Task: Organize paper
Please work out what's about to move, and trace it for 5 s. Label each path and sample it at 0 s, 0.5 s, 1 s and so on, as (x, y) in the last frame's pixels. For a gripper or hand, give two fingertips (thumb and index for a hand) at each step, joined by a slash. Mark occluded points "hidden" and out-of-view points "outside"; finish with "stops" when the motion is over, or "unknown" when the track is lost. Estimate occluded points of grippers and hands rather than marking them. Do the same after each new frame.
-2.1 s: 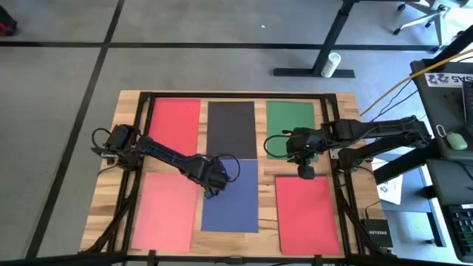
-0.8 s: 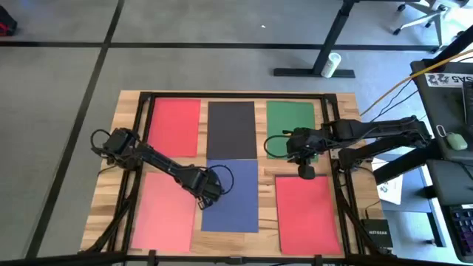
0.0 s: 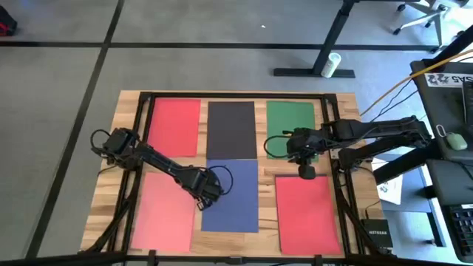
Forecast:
red paper sheet: (307, 215) (307, 215) (307, 215) (307, 215) (307, 215) (305, 214) (298, 207) (291, 201) (286, 198) (283, 197) (282, 196)
left gripper: (211, 199)/(215, 194) (222, 205)/(225, 199) (222, 211)/(225, 206) (221, 213)/(224, 208) (220, 214)/(223, 210) (221, 213)/(224, 209) (226, 209)/(229, 203) (241, 195)/(244, 189) (253, 181)/(256, 176) (258, 175)/(260, 170) (260, 174)/(262, 168)
right gripper: (298, 158)/(298, 150) (292, 165)/(291, 157) (284, 178)/(282, 171) (283, 179)/(282, 172) (283, 179)/(282, 174) (282, 177)/(281, 175) (278, 171)/(277, 169) (275, 166)/(275, 164) (274, 164)/(273, 162) stops

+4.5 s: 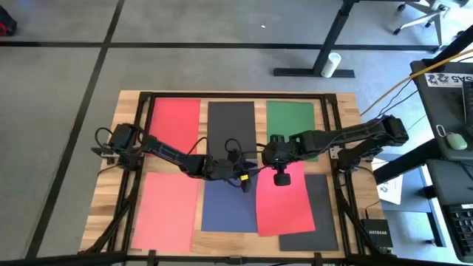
red paper sheet: (283, 197) (282, 196) (281, 195) (268, 192) (241, 180) (210, 161) (188, 147) (178, 138) (173, 131) (170, 126) (170, 126)
left gripper: (258, 174)/(260, 169) (260, 174)/(262, 168) (260, 172)/(261, 168) (248, 167)/(249, 165) (229, 156)/(230, 154) (216, 142)/(216, 139) (200, 127)/(200, 125) (184, 113)/(183, 111) (182, 107)/(180, 105) (186, 109)/(183, 104) (189, 109)/(185, 102)
right gripper: (272, 163)/(271, 161) (272, 163)/(271, 161) (272, 164)/(272, 159) (279, 161)/(279, 152) (287, 156)/(286, 146) stops

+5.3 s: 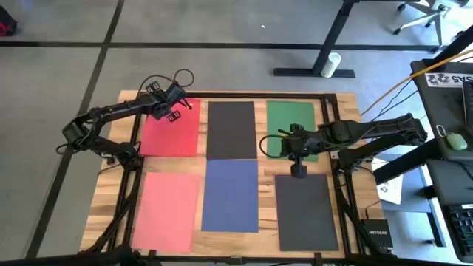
left gripper: (191, 109)/(186, 101) (191, 109)/(186, 100) (191, 109)/(186, 100) (191, 100)/(186, 92) (196, 105)/(192, 97) (204, 112)/(202, 105) (218, 126)/(217, 119) (221, 122)/(220, 115) (204, 110)/(202, 105) (194, 114)/(194, 109) (194, 120)/(194, 116)

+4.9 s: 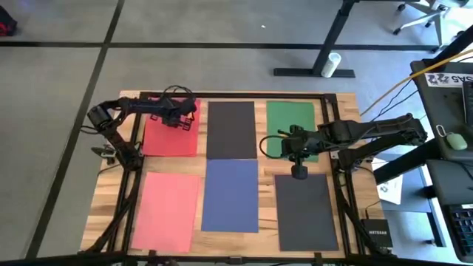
left gripper: (193, 120)/(194, 115) (197, 123)/(198, 118) (209, 125)/(210, 121) (222, 127)/(223, 123) (227, 124)/(228, 120) (223, 123)/(225, 119) (219, 123)/(221, 119) (216, 124)/(218, 120) (213, 123)/(216, 119) (211, 124)/(214, 120) (216, 143)/(218, 138)

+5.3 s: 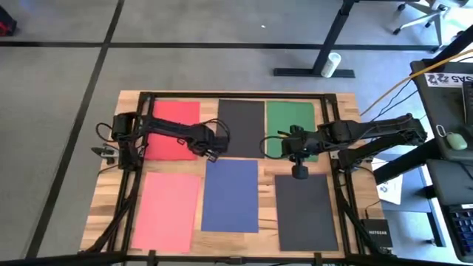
left gripper: (219, 154)/(221, 149) (220, 154)/(222, 150) (217, 156)/(220, 151) (221, 156)/(223, 151) (231, 162)/(233, 157) (232, 184)/(233, 180) (231, 200)/(232, 197) (227, 190)/(228, 188) (224, 186)/(224, 184) stops
right gripper: (290, 156)/(290, 146) (290, 156)/(290, 146) (290, 156)/(290, 146) (290, 156)/(290, 146) (292, 161)/(291, 150) (287, 169)/(286, 159) (284, 175)/(282, 166) (286, 177)/(284, 169) (285, 179)/(284, 173) (281, 177)/(280, 174) (280, 175)/(279, 173)

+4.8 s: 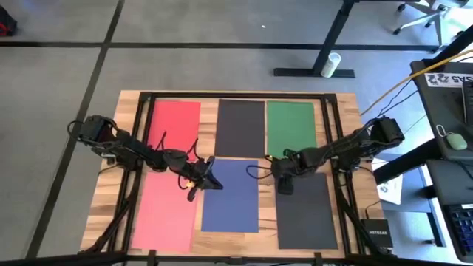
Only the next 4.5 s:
black paper sheet: (305, 211) (304, 209) (297, 203) (276, 181) (264, 151) (249, 132) (243, 126) stops
left gripper: (222, 188)/(223, 186) (222, 191)/(222, 188) (221, 193)/(221, 191) (219, 197)/(220, 195) (219, 197)/(220, 194) (220, 197)/(220, 194) (220, 196)/(221, 194) (220, 196)/(221, 194) (220, 196)/(221, 194) (223, 186)/(224, 184)
right gripper: (280, 176)/(279, 174) (279, 174)/(279, 172) (274, 170)/(273, 167) (262, 148)/(261, 146) (254, 119)/(254, 117) (239, 102)/(239, 100) (230, 96)/(230, 94) (229, 94)/(229, 91) (228, 94)/(230, 88) (248, 94)/(249, 87)
hand on the right: outside outside outside outside outside (248, 264)/(251, 253) (244, 256)/(247, 242) (243, 251)/(246, 236) (243, 251)/(246, 233) outside

